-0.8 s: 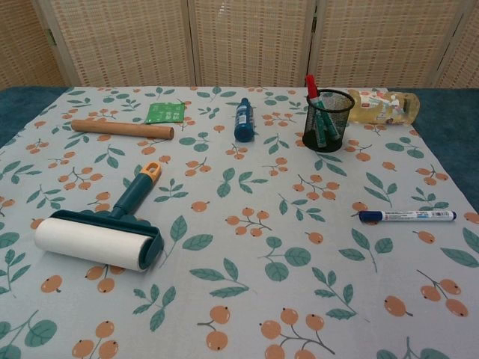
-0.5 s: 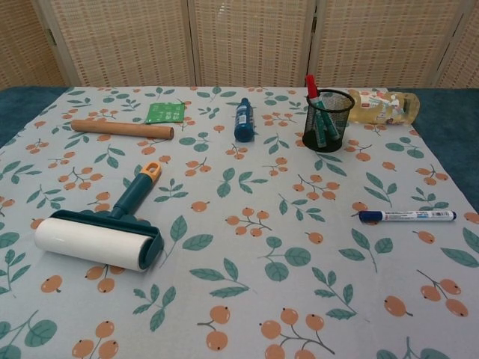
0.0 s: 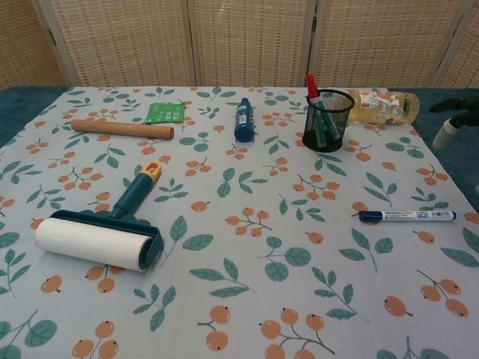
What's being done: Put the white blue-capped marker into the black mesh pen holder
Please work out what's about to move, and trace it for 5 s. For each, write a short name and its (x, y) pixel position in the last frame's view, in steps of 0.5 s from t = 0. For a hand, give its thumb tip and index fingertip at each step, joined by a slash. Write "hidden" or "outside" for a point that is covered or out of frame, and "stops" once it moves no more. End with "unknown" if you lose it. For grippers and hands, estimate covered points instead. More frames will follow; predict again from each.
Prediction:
white marker with blue cap: (407, 216) (407, 216) (407, 216) (407, 216) (407, 215) (412, 158) (371, 78) (343, 42) (346, 45) (338, 59) (326, 85)
right robot hand: (477, 189)/(437, 146) (408, 218)/(379, 191) (384, 218)/(367, 198) (379, 224)/(371, 206) (377, 224)/(376, 209) (384, 166)/(391, 149) (350, 68)/(365, 54) (328, 20)/(345, 12) (333, 23)/(349, 16) (325, 40)/(339, 33) (316, 47)/(332, 27)

